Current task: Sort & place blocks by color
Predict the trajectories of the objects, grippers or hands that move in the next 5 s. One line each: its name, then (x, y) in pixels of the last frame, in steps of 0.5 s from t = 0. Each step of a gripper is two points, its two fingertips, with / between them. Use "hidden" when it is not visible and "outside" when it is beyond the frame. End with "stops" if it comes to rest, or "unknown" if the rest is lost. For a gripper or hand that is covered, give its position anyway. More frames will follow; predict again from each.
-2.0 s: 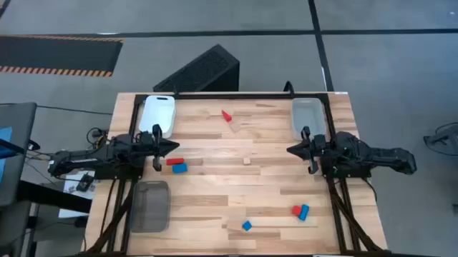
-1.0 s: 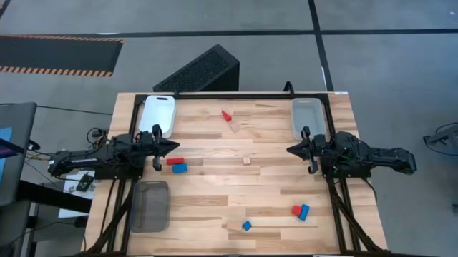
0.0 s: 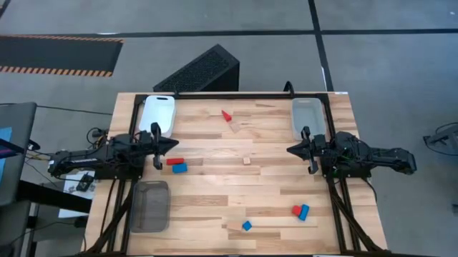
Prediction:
robot's left gripper: (178, 141)/(178, 141) (176, 133)/(176, 133) (171, 123)/(171, 123) (176, 131)/(176, 131) (173, 125)/(173, 125) (172, 123)/(172, 123) (170, 121)/(170, 121) (166, 114)/(166, 114) (174, 122)/(174, 122) (176, 127)/(176, 127) (176, 127)/(177, 128)
robot's right gripper: (287, 151)/(287, 149) (293, 129)/(293, 128) (301, 108)/(302, 107) (294, 109)/(295, 109) (288, 111)/(290, 109) (277, 123)/(281, 118) (270, 110)/(276, 104) (263, 101)/(269, 96) (238, 126)/(243, 120) (226, 120)/(233, 113) (224, 120)/(230, 113)

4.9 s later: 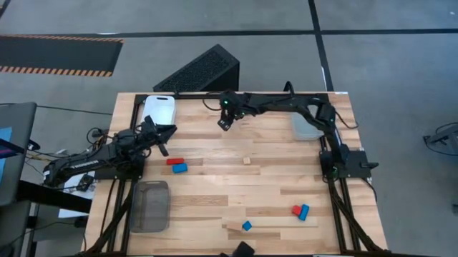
short red block: hidden (226, 116) hidden hidden hidden (238, 119) (238, 119) (237, 117) (220, 110) (170, 109) (167, 108)
robot's left gripper: (176, 126)/(177, 128) (176, 127)/(177, 128) (176, 126)/(177, 128) (176, 126)/(177, 128) (177, 129)/(178, 131) (177, 129)/(178, 131) (177, 129)/(178, 131) (177, 129)/(178, 131) (177, 129)/(178, 131) (167, 122)/(167, 122) (165, 119)/(165, 119)
robot's right gripper: (223, 120)/(229, 113) (226, 122)/(232, 116) (226, 119)/(230, 115) (233, 119)/(234, 117) (240, 125)/(241, 124) (235, 111)/(235, 103) (235, 118)/(234, 111) (238, 115)/(238, 113) (221, 109)/(221, 108) (176, 108)/(176, 108) (174, 107)/(174, 107)

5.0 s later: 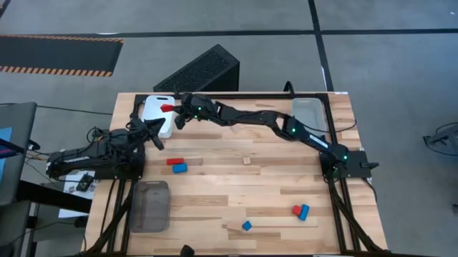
short red block: (167, 108) (167, 119) (166, 122) hidden hidden hidden (155, 126) stops
robot's left gripper: (165, 119)/(165, 119) (164, 117)/(164, 117) (164, 118)/(164, 118) (164, 118)/(164, 118) (166, 121)/(166, 121) (173, 129)/(173, 129) (176, 133)/(176, 133) (180, 136)/(180, 136) (184, 139)/(184, 139) (192, 142)/(192, 142) (205, 140)/(205, 140)
robot's right gripper: (174, 107)/(174, 107) (172, 119)/(172, 119) (172, 121)/(172, 121) (169, 122)/(171, 117) (171, 117)/(173, 110) (190, 123)/(191, 118) (219, 131)/(220, 125) (224, 151)/(224, 144) (226, 154)/(226, 147) (237, 152)/(237, 146) (247, 155)/(247, 148)

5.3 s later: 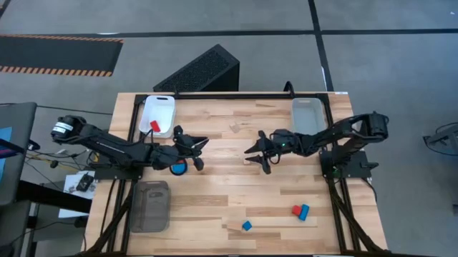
robot's left gripper: (207, 138)/(209, 139) (206, 143)/(208, 146) (197, 134)/(200, 137) (176, 130)/(180, 132) (170, 132)/(173, 134) stops
robot's right gripper: (244, 160)/(244, 153) (250, 161)/(250, 156) (221, 157)/(221, 148) (192, 160)/(192, 152) (181, 161)/(181, 153) (183, 168)/(183, 160) (182, 169)/(182, 159) (180, 169)/(180, 158) (181, 170)/(181, 159) (180, 168)/(181, 159) (181, 165)/(182, 157)

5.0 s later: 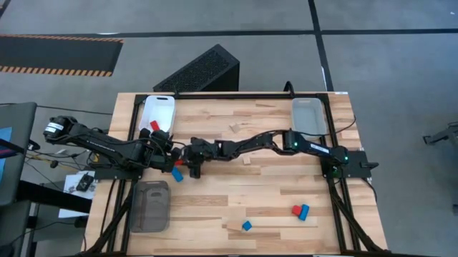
robot's left gripper: (169, 133)/(173, 135) (169, 133)/(173, 135) (169, 133)/(173, 135) (170, 138)/(173, 140) (166, 152)/(169, 154) (166, 160)/(166, 160) (170, 160)/(170, 160) (166, 162)/(166, 162) (177, 162)/(177, 162) stops

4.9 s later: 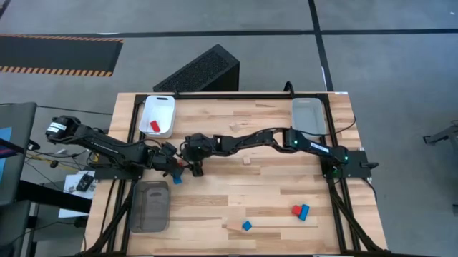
long red block: (177, 165) (177, 166) (177, 168) (177, 167) (178, 167) (180, 166) (180, 160) (182, 148) (182, 153) (182, 158) (182, 158)
robot's left gripper: (177, 163)/(177, 163) (181, 161)/(181, 161) (167, 167)/(167, 167) (164, 168)/(164, 168) (167, 167)/(167, 167) (172, 167)/(172, 167) (175, 164)/(175, 164) (174, 149)/(178, 153) (177, 152)/(184, 163) (179, 154)/(184, 163) (182, 157)/(184, 161)
robot's right gripper: (181, 169)/(179, 157) (181, 173)/(180, 161) (183, 172)/(181, 160) (183, 172)/(181, 160) (184, 172)/(182, 160) (185, 167)/(184, 160) (185, 159)/(185, 154) (189, 151)/(189, 146) (190, 161)/(188, 155) stops

